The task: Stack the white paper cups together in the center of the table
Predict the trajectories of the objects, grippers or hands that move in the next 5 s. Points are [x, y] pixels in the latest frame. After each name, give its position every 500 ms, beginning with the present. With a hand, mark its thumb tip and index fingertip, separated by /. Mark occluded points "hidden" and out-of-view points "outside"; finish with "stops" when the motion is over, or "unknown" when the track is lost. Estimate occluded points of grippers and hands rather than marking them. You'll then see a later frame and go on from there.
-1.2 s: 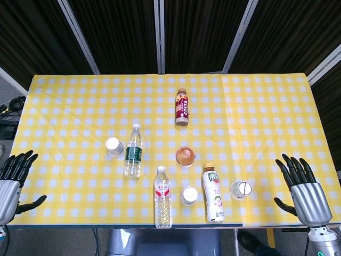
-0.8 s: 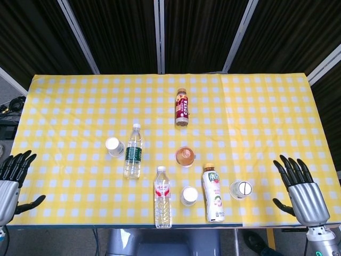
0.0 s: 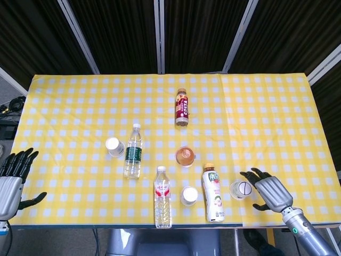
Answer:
white paper cup with black line: [241, 190] [241, 190] [238, 188] [220, 188] [188, 195] stops
left robot hand: [46, 193]/[38, 152] [48, 194]/[41, 153] [49, 194]/[43, 153] [48, 194]/[42, 153] [48, 194]/[42, 153] [48, 194]/[42, 153] [48, 194]/[42, 153] [48, 193]/[41, 151] [53, 184]/[47, 144] [81, 168]/[85, 130] [103, 158]/[113, 129]
right robot hand: [253, 205]/[240, 172] [249, 201]/[239, 179] [246, 195]/[238, 179] [230, 195]/[218, 179] [199, 199]/[181, 186] [202, 199]/[184, 185] [202, 198]/[185, 184] [212, 195]/[190, 174] [245, 187]/[229, 155] [261, 189]/[256, 153] [263, 188]/[259, 151]

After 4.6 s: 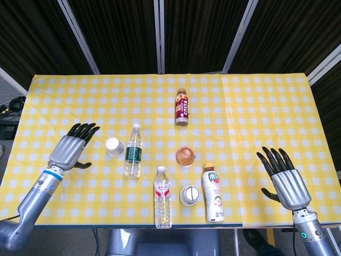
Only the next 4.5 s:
white paper cup: [115, 147] [115, 147] [114, 146] [116, 145] [143, 158] [181, 188] [190, 195] stops
left robot hand: [91, 164]/[100, 127] [106, 157]/[116, 130] [113, 153]/[122, 134] [113, 153]/[119, 138] [138, 165]/[147, 151] [176, 193]/[189, 183] [185, 200]/[200, 190] [182, 197]/[217, 178] [160, 171]/[183, 141] [91, 158]/[94, 121]
right robot hand: [262, 189]/[257, 153] [264, 187]/[260, 151] [265, 187]/[262, 150] [265, 186]/[263, 149] [267, 185]/[266, 148] [272, 183]/[273, 146] [274, 182]/[276, 144] [274, 182]/[276, 144] [274, 182]/[275, 145] [271, 184]/[272, 147]

